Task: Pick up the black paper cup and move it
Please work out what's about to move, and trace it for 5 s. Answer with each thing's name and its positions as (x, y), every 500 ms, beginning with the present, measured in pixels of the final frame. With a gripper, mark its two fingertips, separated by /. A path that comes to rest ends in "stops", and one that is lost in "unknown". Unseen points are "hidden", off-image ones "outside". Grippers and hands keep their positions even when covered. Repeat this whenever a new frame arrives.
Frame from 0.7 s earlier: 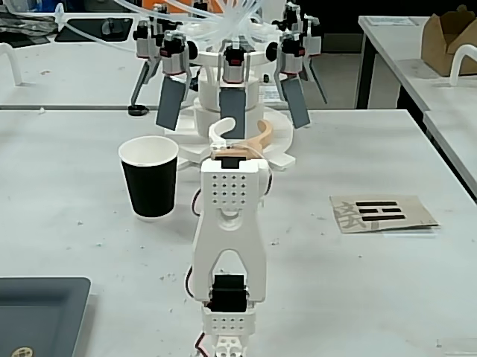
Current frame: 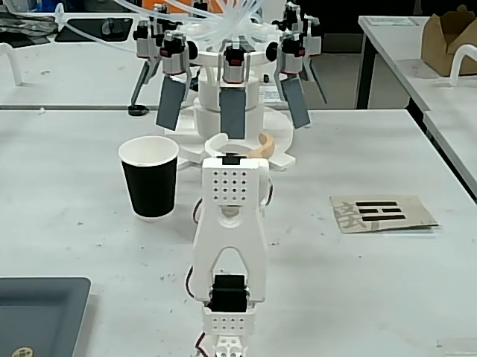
robot gripper: (224, 137)/(262, 137) (219, 145)/(263, 145) (213, 154)/(264, 153) (189, 169)/(263, 166) (159, 177)/(260, 169) (130, 193)/(241, 177) (112, 185)/(220, 161) (101, 183)/(202, 157) (90, 180)/(187, 154) (92, 173)/(179, 152) (105, 163)/(176, 152)

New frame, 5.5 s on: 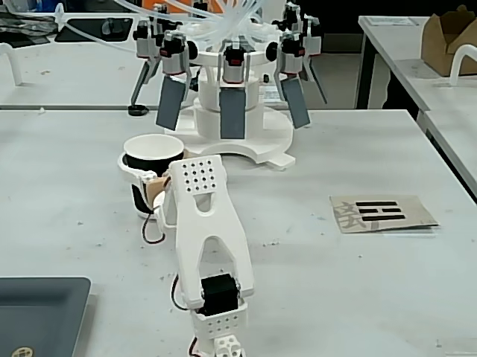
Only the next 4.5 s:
black paper cup: (154, 176) (157, 172) (164, 168) (184, 163) (202, 161) (223, 155) (229, 151) (231, 137) (234, 136) (236, 135)
robot gripper: (124, 156)/(175, 152) (132, 153)/(177, 150) (139, 149)/(183, 147) (158, 145)/(202, 142) (179, 144)/(223, 140) (201, 139)/(244, 136) (208, 135)/(251, 133) (210, 122)/(253, 121) (213, 120)/(256, 119) (215, 118)/(259, 117)

